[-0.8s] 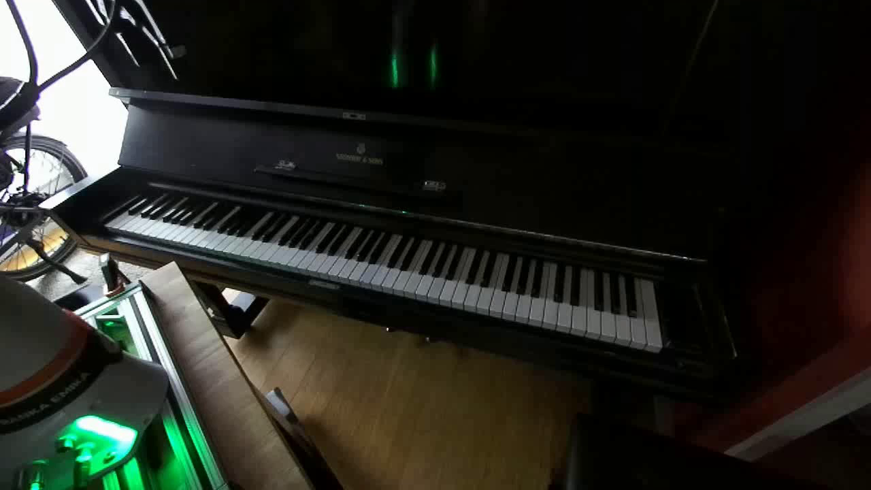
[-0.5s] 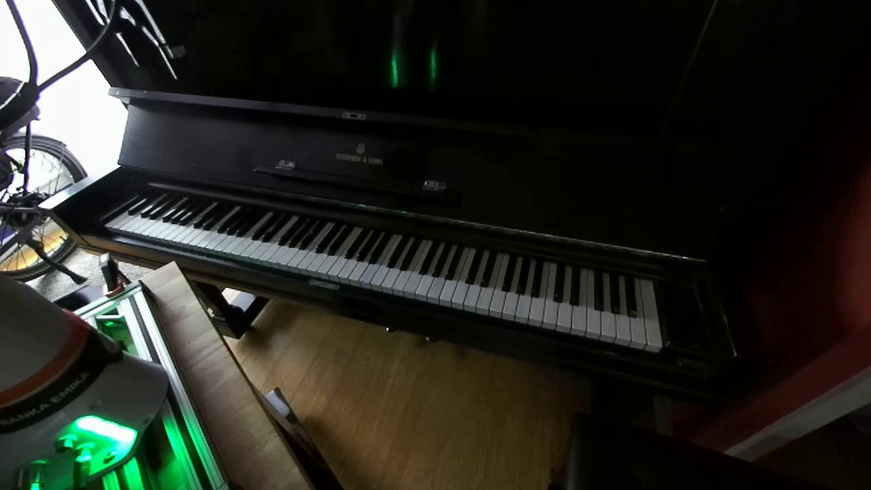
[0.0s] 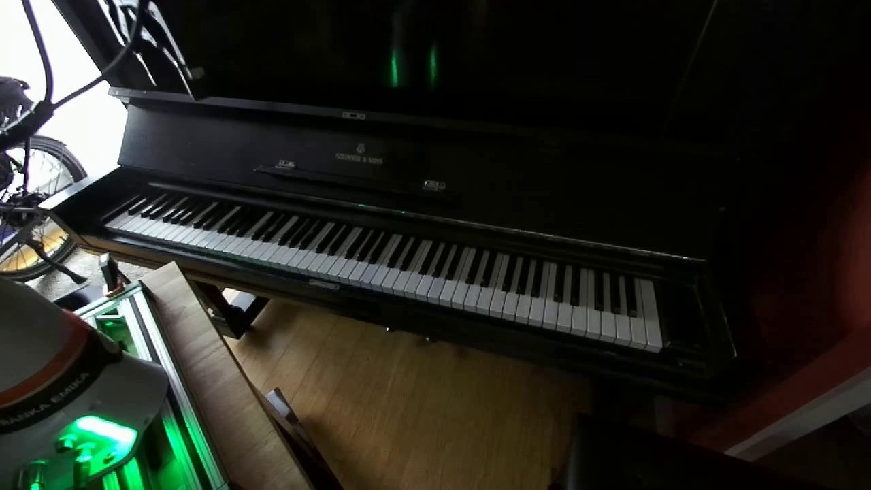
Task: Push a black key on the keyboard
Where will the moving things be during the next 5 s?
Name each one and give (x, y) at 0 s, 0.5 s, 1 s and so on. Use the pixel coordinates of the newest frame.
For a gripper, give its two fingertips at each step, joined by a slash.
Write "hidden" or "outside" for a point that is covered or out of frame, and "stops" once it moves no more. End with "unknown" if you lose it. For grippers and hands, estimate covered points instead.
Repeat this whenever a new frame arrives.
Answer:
gripper: (206, 99)/(170, 86) (280, 183)/(231, 170) (324, 229)/(273, 216) (325, 224)/(274, 212) (375, 229)/(330, 220) (392, 249)/(368, 242) (399, 251)/(398, 250) (399, 248)/(399, 248) (410, 249)/(409, 249) (417, 253)/(417, 253) (425, 258)/(424, 258)

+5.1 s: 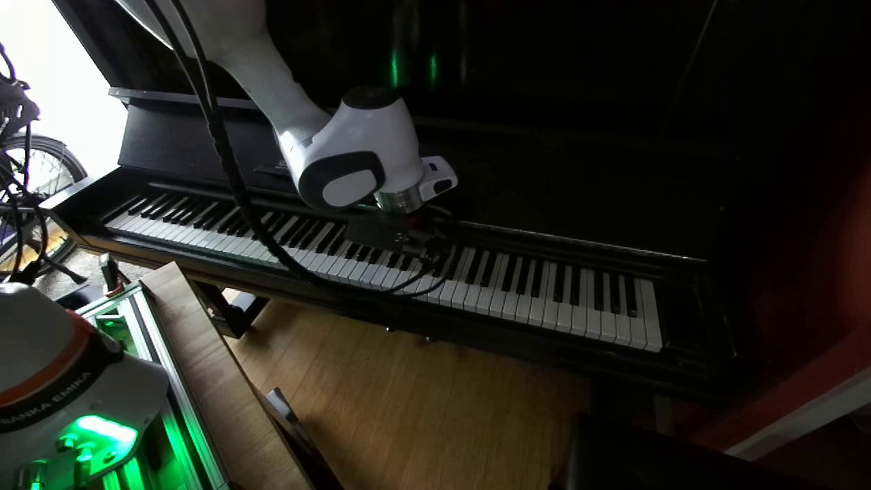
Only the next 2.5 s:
gripper: (425, 260)/(425, 259) (426, 262)/(426, 262) (426, 262)/(426, 262) (428, 248)/(427, 248) (444, 231)/(419, 227) (447, 214)/(407, 206)

